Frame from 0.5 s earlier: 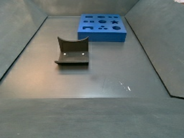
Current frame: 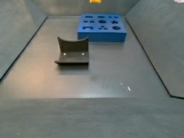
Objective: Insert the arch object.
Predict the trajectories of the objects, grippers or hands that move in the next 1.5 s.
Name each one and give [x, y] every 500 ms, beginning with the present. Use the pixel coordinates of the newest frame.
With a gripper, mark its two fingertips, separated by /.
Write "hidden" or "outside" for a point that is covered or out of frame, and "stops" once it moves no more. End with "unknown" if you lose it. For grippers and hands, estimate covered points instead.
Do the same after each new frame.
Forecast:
yellow arch peg: [95, 1] [91, 6] [88, 16] [89, 22]
robot gripper: outside [85, 3]/[97, 3] [82, 14]/[94, 14] [83, 20]/[95, 20]

